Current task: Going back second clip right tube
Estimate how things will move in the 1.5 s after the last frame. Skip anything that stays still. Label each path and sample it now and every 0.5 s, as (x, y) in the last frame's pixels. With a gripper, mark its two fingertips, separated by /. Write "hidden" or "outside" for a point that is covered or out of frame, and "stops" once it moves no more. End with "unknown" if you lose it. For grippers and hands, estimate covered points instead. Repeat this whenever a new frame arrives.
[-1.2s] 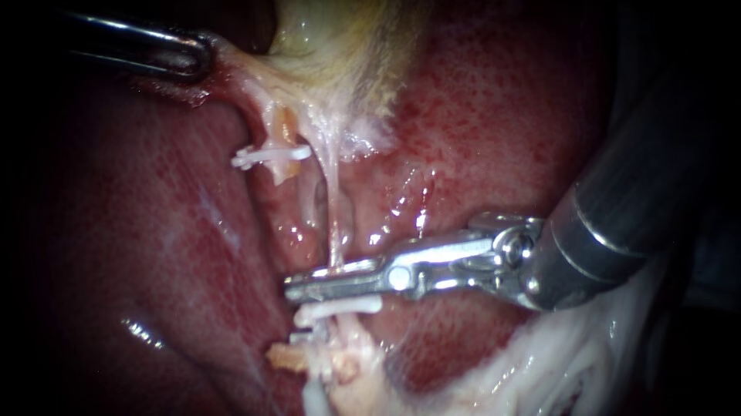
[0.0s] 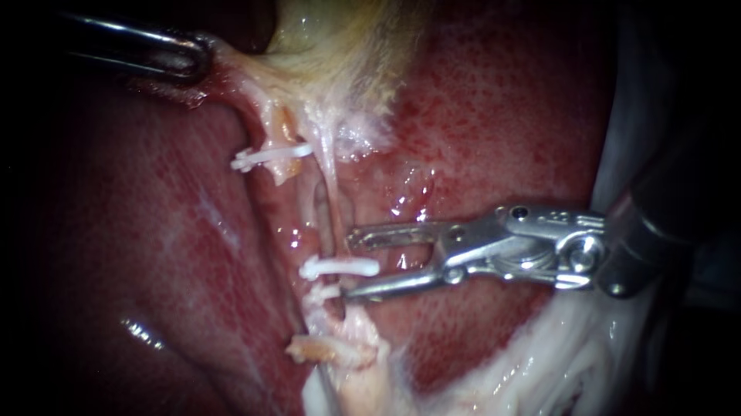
white surgical clip: (339, 267) (341, 268) (350, 271) (360, 273)
yellow-green gallbladder: (328, 64) (330, 65) (340, 70) (350, 74)
left gripper: (210, 53)/(204, 69) (212, 57)/(207, 73) (236, 74)/(230, 91) (261, 92)/(254, 109)
right gripper: (351, 237)/(345, 296) (421, 210)/(419, 281) (458, 202)/(460, 276) (460, 203)/(462, 278)

